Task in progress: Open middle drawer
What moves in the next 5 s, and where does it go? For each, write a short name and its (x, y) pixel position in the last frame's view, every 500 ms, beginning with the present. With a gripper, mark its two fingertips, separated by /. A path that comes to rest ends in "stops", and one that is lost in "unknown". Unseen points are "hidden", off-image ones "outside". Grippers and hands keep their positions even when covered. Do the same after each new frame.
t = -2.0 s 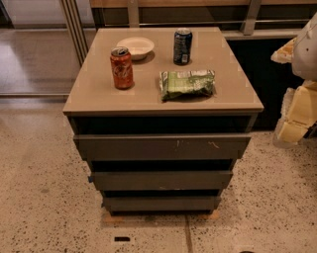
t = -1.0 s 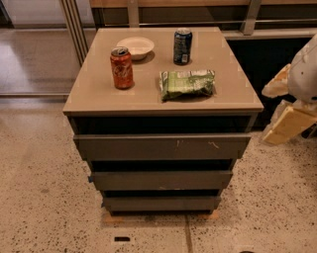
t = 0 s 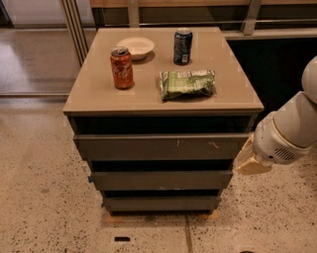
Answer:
robot gripper: (235, 165)/(236, 170) (227, 182)/(228, 188) (208, 197)/(209, 202) (204, 198)/(204, 202) (202, 199)/(202, 204) (195, 193)/(193, 211) (194, 174)/(189, 226) (189, 171)/(185, 222) (184, 168)/(181, 217) (180, 165)/(177, 213) (178, 165)/(173, 209)

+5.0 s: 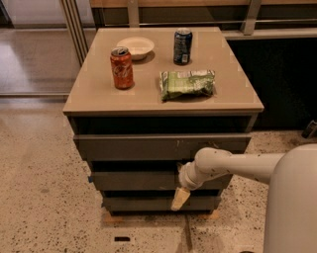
grey middle drawer: (161, 179) (161, 179) (161, 181) (161, 183) stops
robot gripper: (178, 165)/(173, 209) (178, 166)/(173, 211) (176, 169)/(173, 215) (174, 174)/(173, 221) (173, 181)/(175, 230) (174, 189)/(179, 239) (175, 198)/(182, 249) (178, 189)/(183, 241) (182, 181)/(183, 234) (184, 174)/(183, 227) (185, 170)/(183, 219)

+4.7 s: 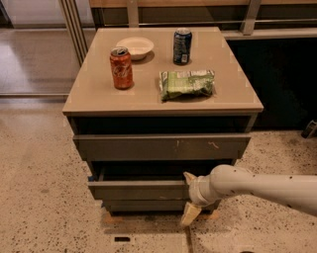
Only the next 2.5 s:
robot gripper: (184, 173)/(183, 225) (185, 168)/(182, 215) (184, 168)/(181, 213) (184, 172)/(181, 218) (183, 178)/(182, 225) (182, 182)/(183, 229)

